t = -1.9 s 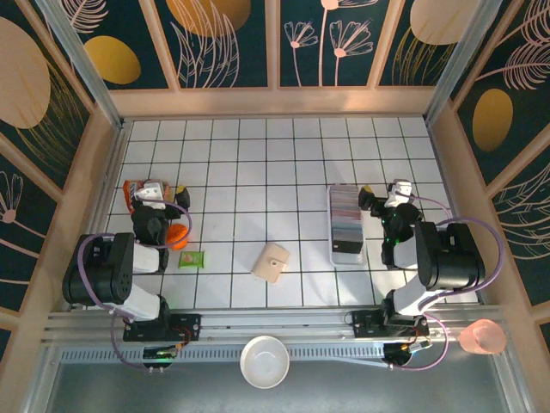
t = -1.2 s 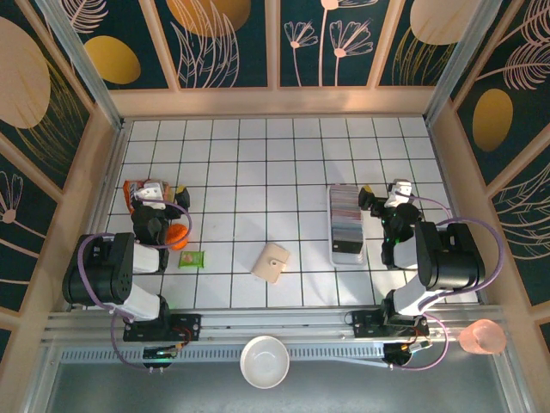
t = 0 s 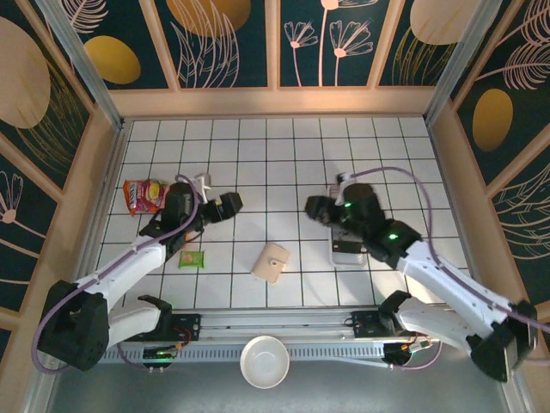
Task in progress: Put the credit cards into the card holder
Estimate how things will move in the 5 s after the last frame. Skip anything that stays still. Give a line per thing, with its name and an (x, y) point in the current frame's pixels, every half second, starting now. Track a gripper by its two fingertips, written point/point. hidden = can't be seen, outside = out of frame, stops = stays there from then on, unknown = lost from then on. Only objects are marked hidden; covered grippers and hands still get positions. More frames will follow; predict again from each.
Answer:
beige card holder: (271, 262) (271, 262) (271, 262) (272, 263) (275, 264) (269, 229) (251, 209) stops
robot's left gripper: (220, 204)/(239, 198) (245, 251)/(259, 249) (252, 262)/(265, 260) (260, 264)/(270, 264) (273, 268)/(275, 268) (262, 231)/(263, 231) (246, 214)/(247, 215) (247, 214)/(248, 214) (247, 215)/(248, 215) stops
robot's right gripper: (309, 201)/(321, 204) (286, 248)/(286, 248) (284, 255)/(284, 255) (285, 256)/(285, 256) (288, 257)/(288, 257) (277, 226)/(292, 225) (256, 197)/(267, 192) (252, 211)/(261, 208) (252, 213)/(263, 210) (257, 211)/(258, 210) (256, 212)/(256, 212)

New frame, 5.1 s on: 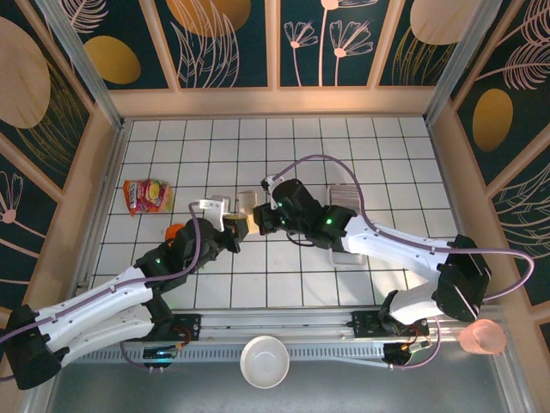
beige card holder: (249, 212) (251, 214) (265, 229) (269, 245) (263, 249) (260, 248) stops
robot's left gripper: (245, 218)/(246, 218) (246, 219)/(247, 219) (261, 232)/(262, 232) (263, 249)/(264, 248) (244, 249)/(260, 246) (244, 240)/(266, 237) (243, 242)/(263, 240) (235, 241)/(249, 240) (225, 249)/(240, 247) (225, 252)/(238, 250) (230, 253)/(240, 252)
robot's right gripper: (256, 212)/(257, 212) (277, 208)/(277, 208) (280, 230)/(280, 230) (284, 249)/(284, 249) (281, 250)/(281, 250) (278, 245)/(278, 245) (277, 245)/(277, 245) (282, 245)/(282, 245) (283, 243)/(283, 243) (285, 242)/(286, 242) (289, 238)/(300, 237)

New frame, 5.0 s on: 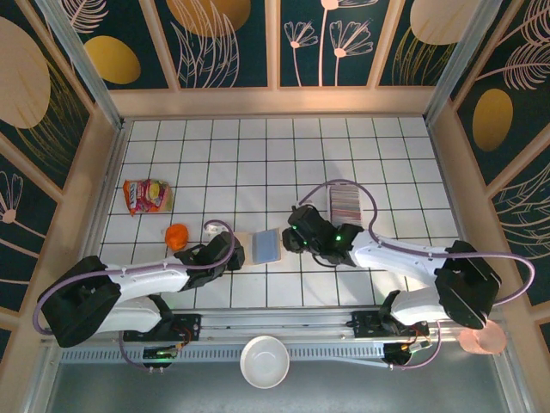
robot's right gripper: (288, 237)/(299, 235) (271, 229)/(280, 227) (266, 240)/(275, 238) (268, 247)/(277, 245) (257, 249)/(267, 248) (246, 247)/(255, 247) (240, 245)/(248, 245) (241, 241)/(251, 241) (268, 254)/(281, 255) stops

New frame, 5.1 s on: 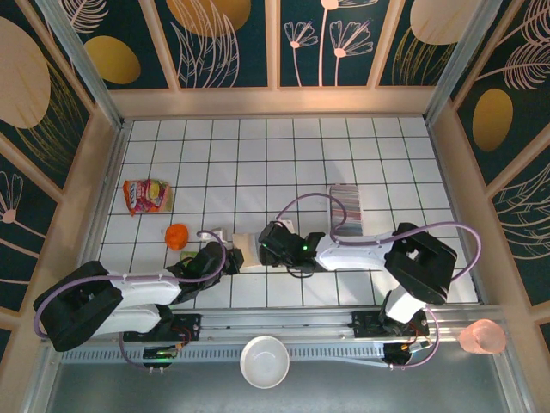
robot's left gripper: (237, 254)/(241, 254) (237, 254)/(241, 254) (237, 254)/(241, 254) (237, 254)/(241, 254) (229, 256)/(238, 254) (230, 257)/(234, 256) (233, 256)/(234, 255) (234, 255)/(235, 254) (232, 258)/(234, 257) (214, 240)/(214, 240) (243, 216)/(243, 216)
robot's right gripper: (266, 254)/(279, 253) (259, 255)/(271, 254) (253, 254)/(266, 253) (245, 251)/(256, 251) (262, 248)/(277, 248) (264, 253)/(278, 253) (255, 252)/(269, 252) (243, 252)/(256, 252) (238, 251)/(251, 252) stops

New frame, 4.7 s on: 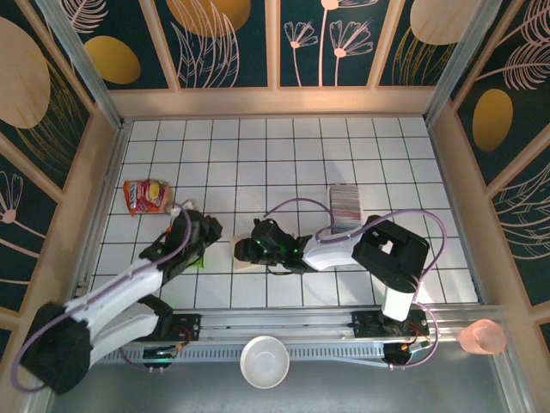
robot's left gripper: (217, 224)/(217, 224) (248, 225)/(248, 225) (248, 234)/(248, 234) (248, 232)/(248, 232) (247, 232)/(247, 232) (241, 232)/(241, 232) (237, 247)/(237, 247) (238, 244)/(238, 244) (239, 241)/(239, 241) stops
robot's right gripper: (238, 251)/(250, 252) (239, 251)/(251, 253) (238, 251)/(251, 250) (261, 248)/(265, 248) (258, 251)/(259, 251) (247, 259)/(247, 259) (247, 254)/(252, 252) (289, 225)/(301, 206) (347, 249)/(350, 216) (348, 247)/(347, 223) (346, 247)/(344, 226)

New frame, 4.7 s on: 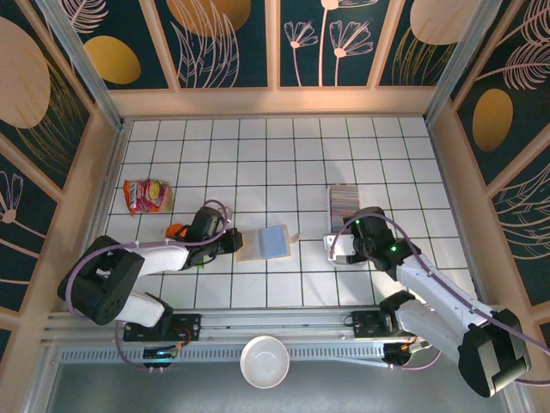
black credit card: hidden hidden hidden hidden hidden hidden hidden (308, 200) (276, 236) (273, 238) (270, 240)
robot's right gripper: (347, 247)/(345, 225) (345, 247)/(343, 227) (345, 246)/(343, 231) (346, 243)/(345, 232) (346, 241)/(346, 238) (348, 240)/(347, 239) (345, 239)/(345, 239) (311, 201)/(311, 201) (278, 234)/(278, 234) (272, 236)/(272, 236) (270, 239)/(270, 239)

